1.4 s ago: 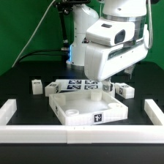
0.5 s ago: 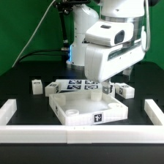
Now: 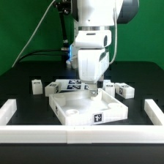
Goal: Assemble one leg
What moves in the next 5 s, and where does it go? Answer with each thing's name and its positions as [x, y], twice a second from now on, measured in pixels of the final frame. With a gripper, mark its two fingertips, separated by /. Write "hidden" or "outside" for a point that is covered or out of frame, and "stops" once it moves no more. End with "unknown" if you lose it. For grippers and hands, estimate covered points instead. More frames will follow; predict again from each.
white square tabletop: [88, 107] [88, 107] [88, 107] [88, 107] [88, 107] [88, 107] [88, 107] [89, 108] [91, 109] [103, 112] [116, 114]
gripper: [94, 95]/[99, 88] [94, 95]/[97, 89] [98, 97]/[90, 90] [93, 97]/[85, 90] [85, 97]/[77, 89] [86, 102]/[78, 93] [83, 99]/[80, 96] [82, 98]/[81, 97] [86, 99]/[86, 98] [106, 102]/[106, 101] [119, 104]/[119, 103]

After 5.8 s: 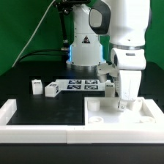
gripper: [122, 108]/[118, 100] [122, 108]/[118, 99] [122, 89]/[124, 82] [121, 89]/[127, 83] [120, 87]/[138, 84] [122, 86]/[142, 85] [118, 87]/[136, 84] [117, 85]/[135, 83] [120, 88]/[137, 86] [118, 91]/[136, 89] [123, 90]/[131, 89]

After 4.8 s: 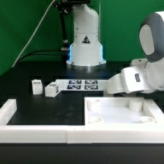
white table leg with tags: [126, 90] [126, 88] [127, 78] [129, 73] [131, 73] [136, 72] [137, 72] [143, 81] [146, 85] [145, 90] [148, 94]
gripper: [122, 91]/[132, 89] [123, 90]/[131, 89] [123, 74]/[131, 74] [126, 73]/[135, 73] [127, 72]/[136, 72] [131, 68]/[141, 68] [132, 70]/[142, 69] [136, 78]/[147, 77] [140, 83]/[151, 81] [137, 85]/[149, 84] [141, 90]/[152, 89]

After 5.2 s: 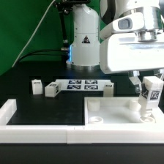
white table leg with tags: [151, 96] [151, 101] [149, 104] [149, 104] [149, 105] stops
gripper: [144, 92]/[155, 91] [145, 96]/[156, 95] [143, 100]/[154, 98] [137, 100]/[160, 98] [138, 97]/[162, 94] [137, 93]/[162, 90] [135, 95]/[158, 90] [135, 97]/[158, 92] [141, 95]/[152, 93] [141, 95]/[154, 95] [145, 94]/[157, 97]

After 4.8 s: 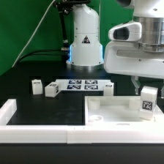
gripper: [143, 94]/[157, 96] [148, 93]/[158, 97] [144, 93]/outside [140, 97]/outside [139, 100]/outside [144, 99]/[160, 95] [143, 99]/[156, 96] [140, 99]/[154, 100] [145, 98]/[154, 101] [141, 96]/[160, 102] [137, 98]/outside

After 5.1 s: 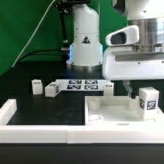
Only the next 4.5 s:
gripper: [136, 98]/outside [137, 100]/[163, 96] [143, 99]/[155, 97] [141, 99]/[155, 98] [140, 98]/[152, 100] [145, 97]/[151, 101] [143, 96]/[158, 103] [133, 99]/outside [133, 102]/outside [142, 101]/[155, 100]

